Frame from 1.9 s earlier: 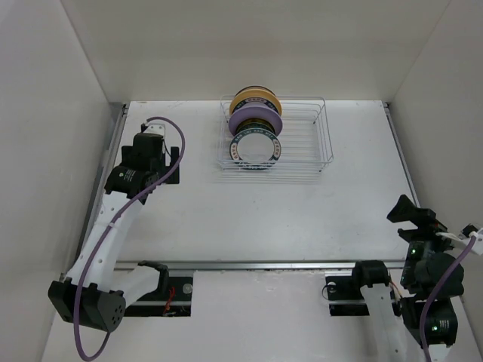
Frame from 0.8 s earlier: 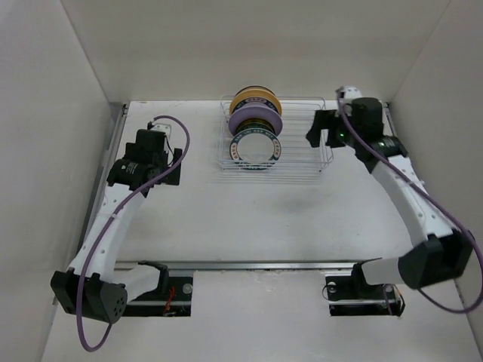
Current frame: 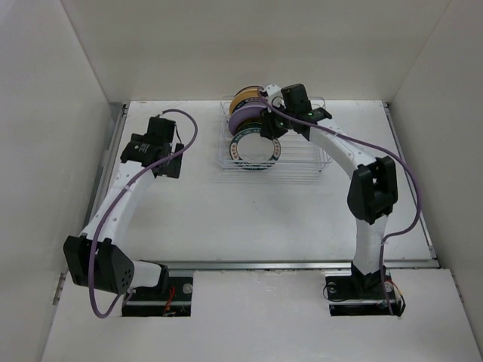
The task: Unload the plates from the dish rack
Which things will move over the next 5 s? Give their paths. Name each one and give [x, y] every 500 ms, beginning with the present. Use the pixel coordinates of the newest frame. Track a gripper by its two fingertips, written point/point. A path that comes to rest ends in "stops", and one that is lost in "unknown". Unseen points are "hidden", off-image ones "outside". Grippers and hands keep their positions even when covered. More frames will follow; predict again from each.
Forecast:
white plate with green lettered rim: [255, 149] [246, 131] [257, 138] [249, 194] [243, 218] stops
small yellow patterned plate: [254, 143] [254, 143] hidden [254, 143] [254, 143] [254, 143] [254, 143] [254, 143] [260, 141] [257, 125] [235, 124]
robot's left gripper: [136, 166]/[167, 172] [134, 164]/[165, 169] [132, 164]/[165, 168] [134, 164]/[166, 168] [150, 155]/[181, 162] [211, 130]/[235, 144] [239, 129]/[247, 135] [241, 133]/[247, 138] [246, 135]/[248, 136] [243, 116]/[245, 117] [217, 119]/[219, 120]
robot's right gripper: [261, 134]/[265, 132] [264, 122]/[264, 122] [279, 137]/[279, 137] [270, 206]/[270, 205] [260, 211]/[277, 210] [271, 162]/[292, 163] [305, 136]/[327, 146] [319, 137]/[341, 149] [319, 141]/[341, 151] [312, 142]/[333, 151] [296, 136]/[314, 141]

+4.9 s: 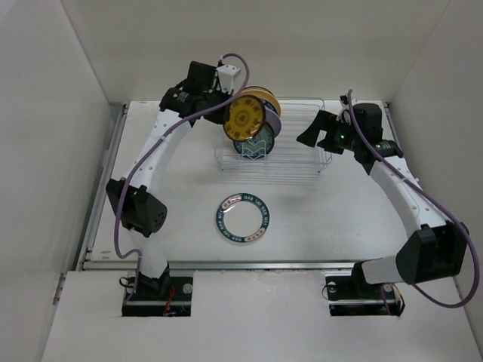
small yellow patterned plate: [244, 118] [189, 154] [173, 178] [177, 192] stops
small teal patterned plate: [254, 140] [254, 140] [254, 140] [254, 140] [254, 140] [254, 140] [247, 135] [249, 118] [235, 121] [212, 160] [203, 166]
robot's left gripper: [226, 117]/[228, 118] [153, 152]/[155, 152] [157, 181]/[159, 181] [156, 195]/[163, 193] [149, 196]/[166, 191] [147, 192]/[164, 187] [146, 191]/[163, 187] [145, 186]/[163, 182] [160, 163]/[179, 163] [176, 169]/[195, 172] [190, 172]/[191, 172]
robot's right gripper: [298, 138]/[317, 143] [275, 128]/[292, 130] [260, 124]/[272, 120] [259, 130]/[270, 125] [262, 129]/[274, 123] [260, 126]/[268, 121] [262, 130]/[264, 128] [264, 118]/[264, 117] [255, 108]/[256, 108] [227, 159]/[228, 159] [220, 164]/[220, 164]

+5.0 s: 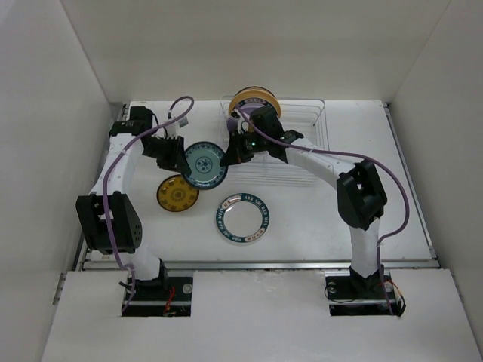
small teal patterned plate: [204, 165] [190, 177] [178, 188] [179, 191] stops
small yellow patterned plate: [254, 136] [254, 136] [254, 136] [254, 136] [254, 136] [253, 129] [247, 111] [229, 134] [208, 166] [197, 172] [186, 181]
robot's left gripper: [190, 172]/[191, 172] [170, 178]/[172, 177] [165, 196]/[166, 195] [157, 199]/[171, 195] [149, 197]/[168, 194] [147, 193]/[167, 191] [150, 186]/[170, 185] [164, 168]/[183, 169] [177, 169]/[194, 170] [187, 175]/[190, 175] [163, 184]/[165, 184]
robot's right gripper: [220, 164]/[220, 164] [211, 160]/[223, 156] [245, 123]/[262, 120] [252, 121]/[270, 116] [251, 125]/[268, 119] [268, 124]/[268, 124] [271, 106]/[271, 106] [245, 136]/[245, 136] [225, 167]/[225, 167] [220, 172]/[221, 172] [215, 159]/[226, 155]

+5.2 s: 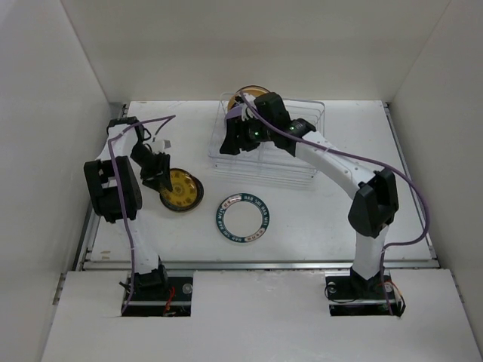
purple plate: [251, 124] [251, 124] [251, 124] [249, 122] [254, 105] [279, 105] [296, 193] [298, 208] [310, 201] [306, 204] [306, 204]
white plate with green lettered rim: [252, 118] [252, 118] [252, 118] [252, 118] [251, 118] [251, 118] [251, 118] [248, 117] [238, 113] stops
plain tan plate: [253, 111] [253, 111] [253, 111] [253, 111] hidden [253, 111] [253, 111] [249, 110] [238, 106] stops
white plate with orange sunburst: [254, 106] [254, 106] [254, 106] [254, 106] hidden [254, 106] [254, 106] [250, 104] [238, 101] stops
white wire dish rack: [268, 138] [268, 138] [268, 138] [268, 138] [266, 139] [266, 139] [266, 139] [265, 136] [259, 128] stops
robot's left gripper: [164, 192]/[172, 190] [154, 195]/[178, 192] [147, 189]/[174, 189] [148, 189]/[174, 188] [153, 186]/[178, 185] [180, 144]/[205, 146] [206, 148]/[214, 147] [212, 148]/[214, 148] [209, 150]/[212, 149] [206, 147]/[208, 146] [197, 146]/[208, 144]
robot's right gripper: [220, 151]/[233, 146] [246, 116]/[270, 111] [252, 117]/[273, 105] [264, 112]/[267, 110] [280, 97]/[280, 97] [312, 106]/[312, 106] [321, 207]/[321, 207] [318, 226]/[318, 226] [325, 225]/[325, 225] [319, 218]/[327, 228] [329, 185]/[347, 202]

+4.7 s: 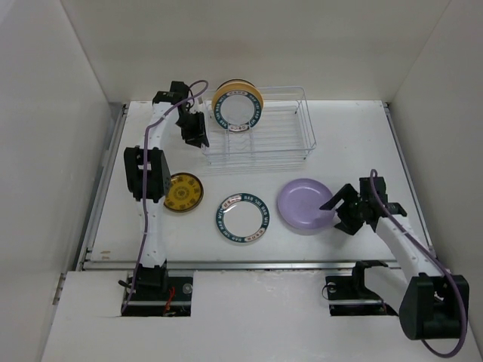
white plate with green lettered rim: [238, 111] [238, 111] [238, 111] [238, 111] [238, 111] [237, 111] [233, 109] [229, 107] [229, 97] [235, 109] [245, 162]
white wire dish rack: [257, 127] [257, 127] [257, 127] [257, 127] [257, 127] [257, 127] [257, 127] [251, 130] [248, 133] stops
robot's left gripper: [204, 147]/[208, 146] [193, 141]/[209, 138] [174, 137]/[200, 136] [144, 140]/[170, 132] [146, 145]/[173, 141] [146, 146]/[173, 142] [145, 148]/[173, 144] [144, 149]/[172, 145] [146, 150]/[174, 147] [170, 136]/[196, 135] [182, 141]/[198, 139]
robot's right gripper: [321, 208]/[335, 225] [319, 157]/[340, 167] [252, 98]/[271, 94] [239, 102]/[256, 96] [235, 112]/[250, 107] [243, 98]/[260, 91] [243, 112]/[257, 108] [246, 109]/[246, 109] [250, 102]/[250, 102] [253, 94]/[253, 94] [266, 142]/[266, 142]

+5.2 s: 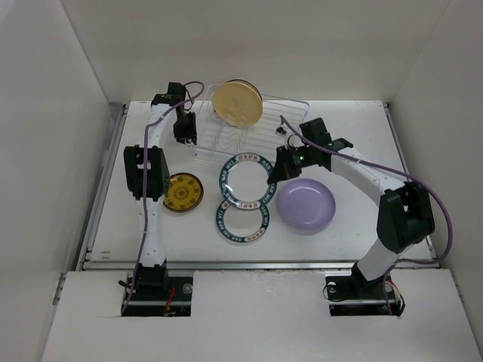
white plate with green lettered rim: [248, 181] [250, 210] [248, 216] [245, 216] stops
plain tan plate: [237, 104] [235, 103] [235, 103] [235, 103] [235, 103] [235, 103] [229, 102] [235, 81] [263, 72] [298, 158] [302, 188]
robot's left gripper: [191, 145]/[196, 144] [196, 149]/[198, 149] [192, 152]/[199, 151] [187, 148]/[197, 146] [176, 135]/[191, 134] [167, 137]/[187, 137] [164, 140]/[184, 141] [169, 143]/[188, 144] [173, 140]/[192, 141] [164, 144]/[183, 145] [161, 151]/[181, 152]
robot's right gripper: [268, 181]/[268, 181] [268, 210]/[268, 210] [260, 216]/[272, 215] [258, 211]/[273, 207] [251, 167]/[270, 159] [238, 92]/[260, 85] [246, 101]/[253, 99] [253, 96]/[255, 96] [283, 57]/[284, 57] [320, 186]/[321, 186] [319, 215]/[320, 216]

